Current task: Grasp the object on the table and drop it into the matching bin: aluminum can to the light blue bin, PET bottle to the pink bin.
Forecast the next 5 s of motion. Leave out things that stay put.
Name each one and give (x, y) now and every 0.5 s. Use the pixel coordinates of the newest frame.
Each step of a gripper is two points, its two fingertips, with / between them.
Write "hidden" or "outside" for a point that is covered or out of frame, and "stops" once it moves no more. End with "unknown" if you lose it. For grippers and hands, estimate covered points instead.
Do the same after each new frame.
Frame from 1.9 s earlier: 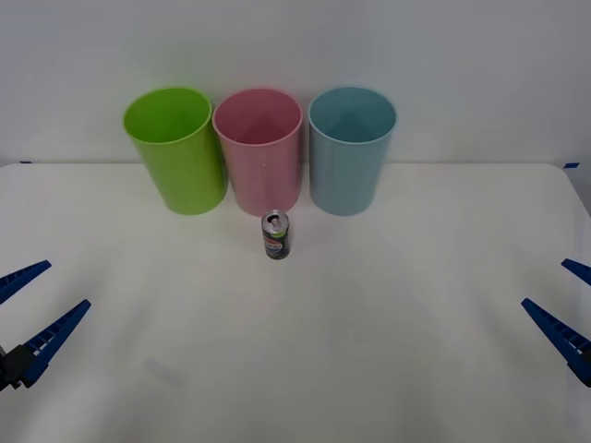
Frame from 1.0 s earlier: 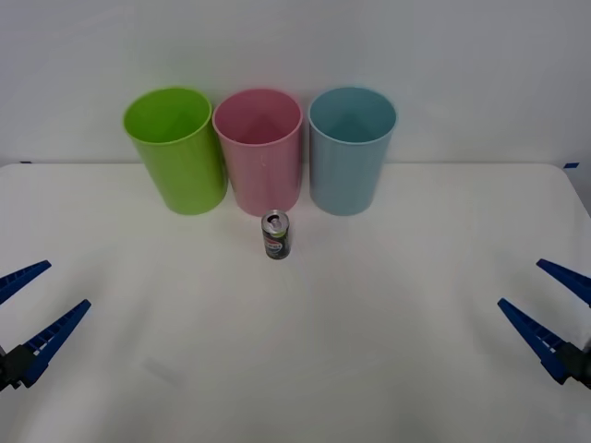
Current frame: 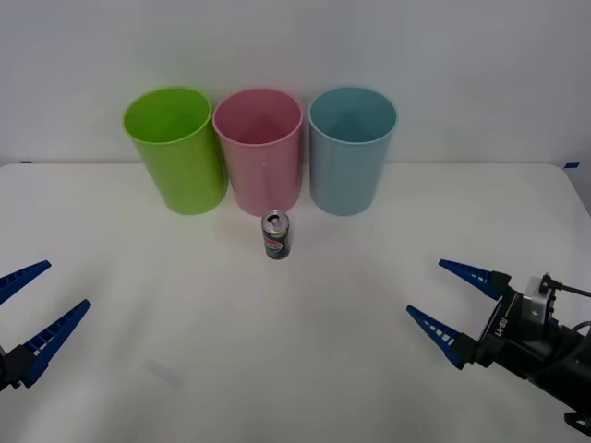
black soda can: (276, 234) (276, 234) (276, 234) (276, 234) (276, 234) (276, 234) (276, 234) (276, 234) (276, 234) (274, 234) (293, 230)
robot's right gripper: (414, 304)/(444, 263) (363, 296)/(396, 256) (326, 280)/(364, 244) (307, 270)/(348, 238) (283, 260)/(323, 230) (264, 255)/(304, 225) (250, 247)/(289, 218) (248, 246)/(287, 217) (255, 240)/(282, 221) (267, 230)/(270, 228) (271, 226)/(274, 224)

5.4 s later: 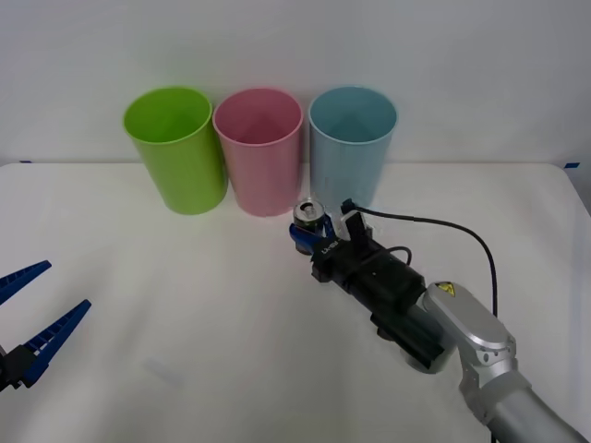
black soda can: (308, 227) (350, 206) (391, 173) (395, 125) (399, 78) (377, 68) (367, 66) hidden hidden hidden hidden
robot's right gripper: (297, 219)/(300, 217) (339, 199)/(342, 197) (375, 161)/(378, 159) (390, 101)/(394, 99) (384, 66)/(387, 65) (363, 59)/(367, 57) (355, 54)/(358, 53) (345, 58)/(365, 52) (330, 73)/(381, 54) (349, 94)/(398, 70) (375, 139)/(423, 110)

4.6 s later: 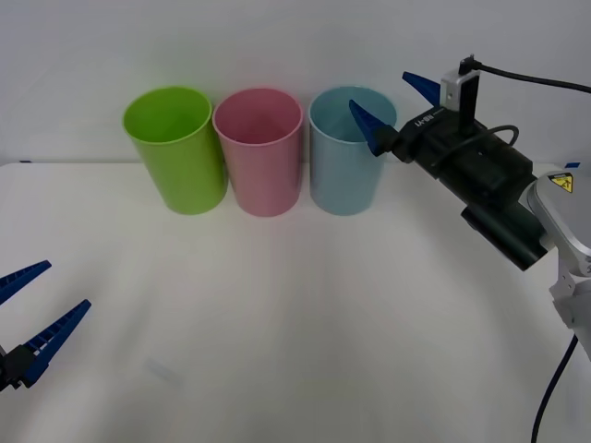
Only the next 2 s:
robot's right gripper: (354, 101)/(403, 76) (381, 152)/(427, 122) (410, 212)/(451, 175) (443, 265)/(481, 220) (476, 315)/(512, 263)

